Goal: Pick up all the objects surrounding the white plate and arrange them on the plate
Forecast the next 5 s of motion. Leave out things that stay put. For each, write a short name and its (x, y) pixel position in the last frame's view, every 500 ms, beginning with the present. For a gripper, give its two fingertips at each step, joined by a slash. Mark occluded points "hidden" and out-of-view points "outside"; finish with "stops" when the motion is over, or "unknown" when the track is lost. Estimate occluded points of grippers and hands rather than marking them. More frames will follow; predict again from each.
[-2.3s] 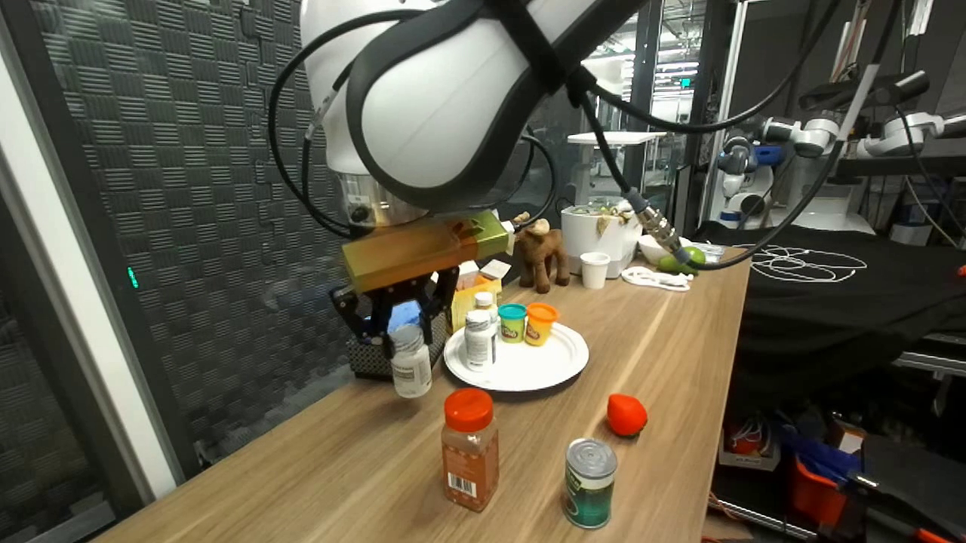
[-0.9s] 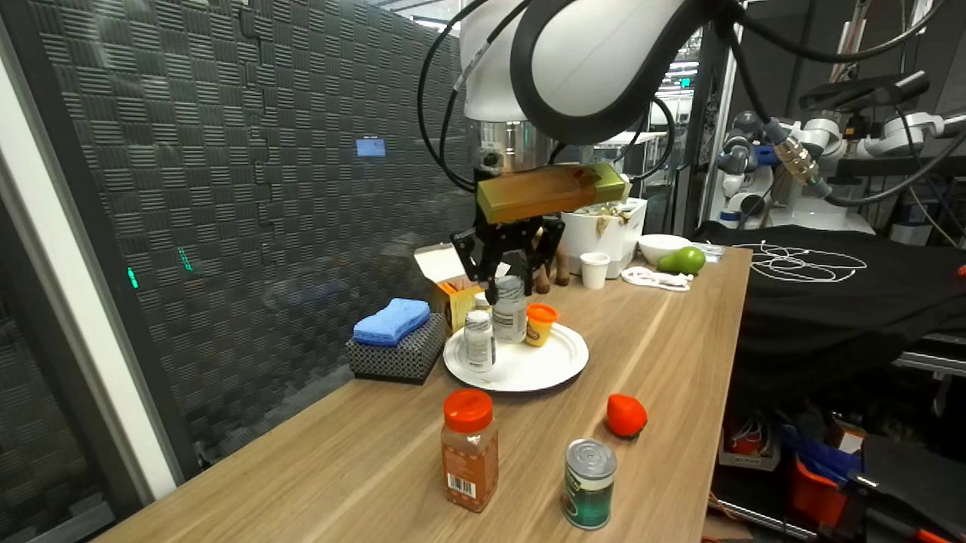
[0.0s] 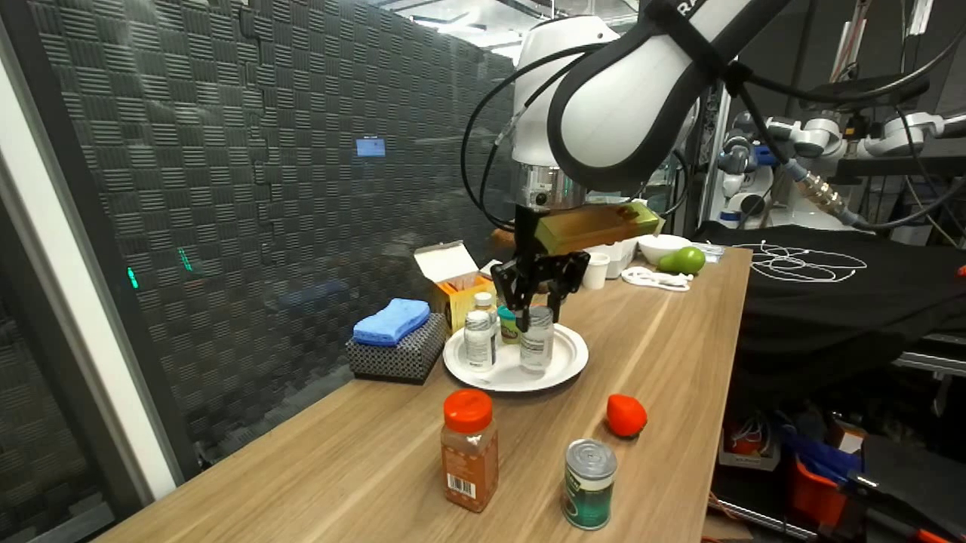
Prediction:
white pill bottle: (536, 339) (522, 325) (517, 322) (513, 325) stops
gripper: (550, 320)/(523, 329) (536, 313)/(510, 319) (530, 307)/(505, 313) (526, 308)/(501, 314) (533, 303)/(493, 314) (530, 278)/(483, 293) (515, 270)/(459, 286) (501, 329)/(433, 356) (502, 367)/(426, 404) (506, 377)/(431, 420) (507, 390)/(443, 434)

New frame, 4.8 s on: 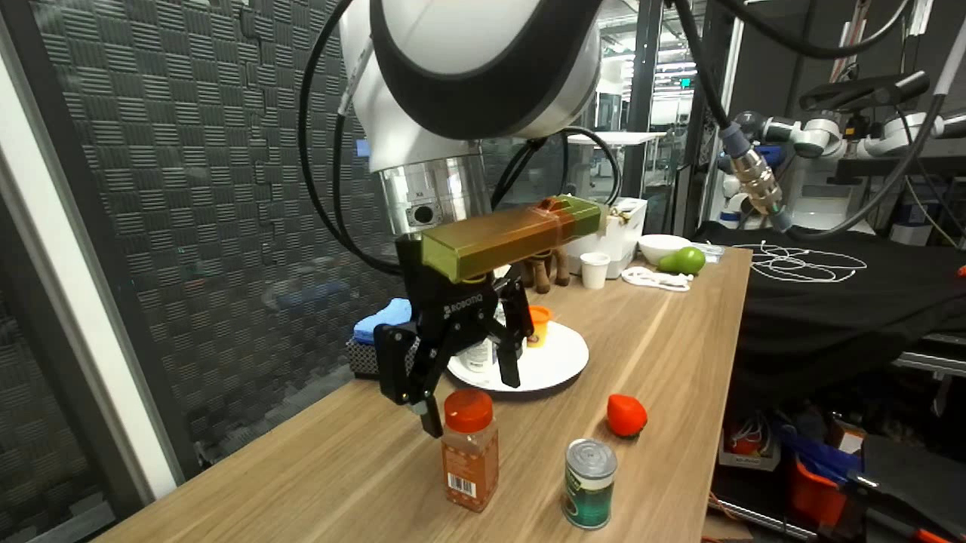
spice jar with red lid: (469, 449) (472, 448) (469, 440) (472, 346) (526, 318) (550, 314) (552, 321) (550, 324) stops
gripper: (509, 385)/(438, 430) (494, 405)/(454, 434) (487, 401)/(452, 426) (490, 317)/(456, 330) (547, 295)/(518, 303) (567, 296)/(539, 302) (570, 302)/(543, 307) (570, 303)/(544, 308) (577, 293)/(533, 301) (560, 276)/(506, 282) (565, 316)/(503, 324)

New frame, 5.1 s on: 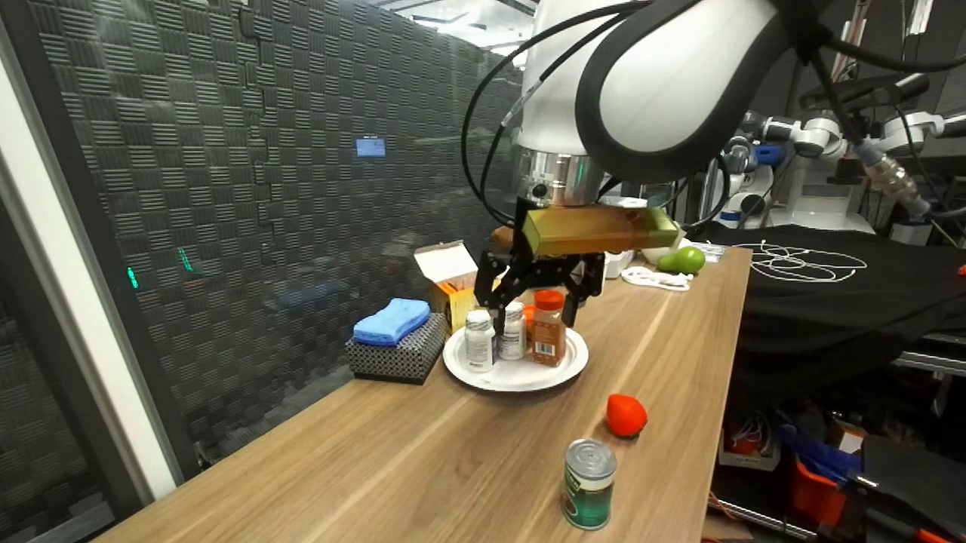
gripper: (564, 323)/(501, 331) (564, 366)/(487, 381) (586, 399)/(503, 423) (609, 435)/(520, 464) (630, 461)/(538, 492) (638, 431)/(547, 455) (644, 423)/(555, 443) (646, 433)/(560, 454) (647, 435)/(560, 456) (647, 436)/(561, 457) (649, 444)/(563, 466)

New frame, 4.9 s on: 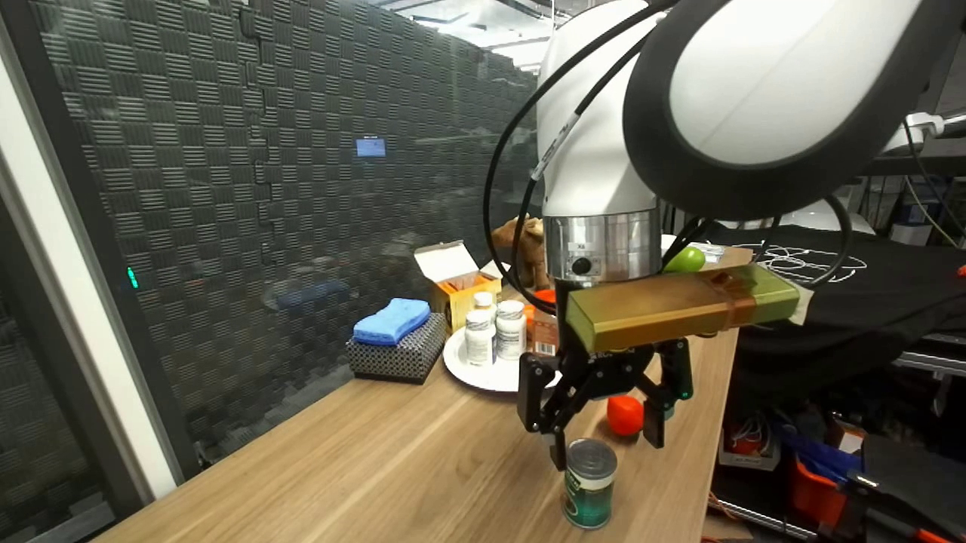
green tin can: (589, 483) (592, 483) (594, 477) (562, 415) (537, 347) (528, 333) (517, 353) (503, 354) hidden hidden (500, 356)
gripper: (650, 442)/(564, 464) (640, 455)/(569, 475) (618, 463)/(578, 475) (583, 403)/(543, 411) (555, 324)/(520, 327) (547, 325)/(517, 327) (533, 348)/(504, 351) (517, 350)/(486, 353) (539, 368)/(476, 378) (591, 412)/(516, 437) (671, 390)/(595, 426)

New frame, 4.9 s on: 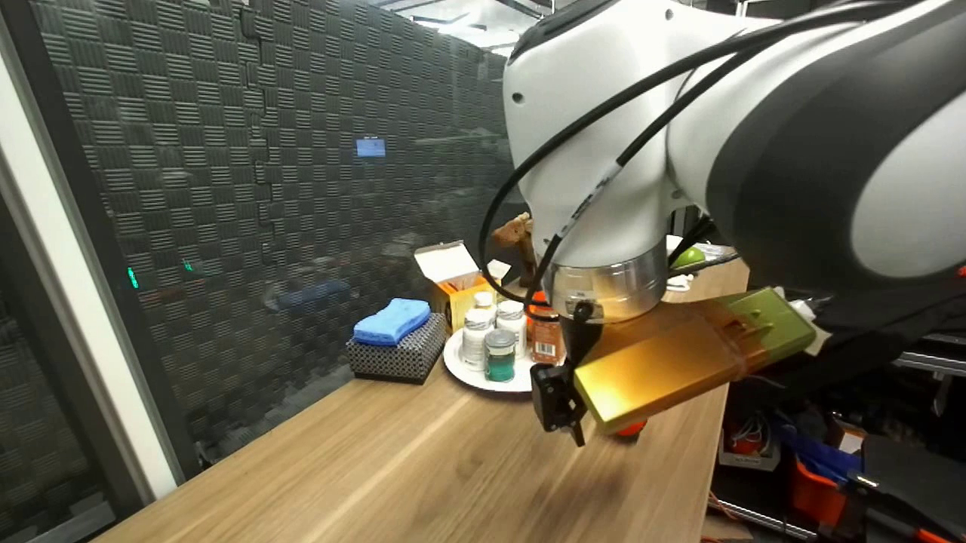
red toy strawberry: (626, 415) (626, 415) (626, 415) (626, 415) (626, 415) (625, 418) (622, 424) (573, 364) (545, 328) (537, 340) (528, 352)
gripper: (657, 401)/(579, 437) (687, 355)/(618, 384) (666, 347)/(611, 369) (670, 377)/(622, 401) (665, 397)/(620, 425) (639, 414)/(605, 438) (633, 427)/(607, 446) (574, 364)/(542, 373) (562, 332)/(522, 338) (560, 338)/(501, 348) (553, 325)/(489, 330)

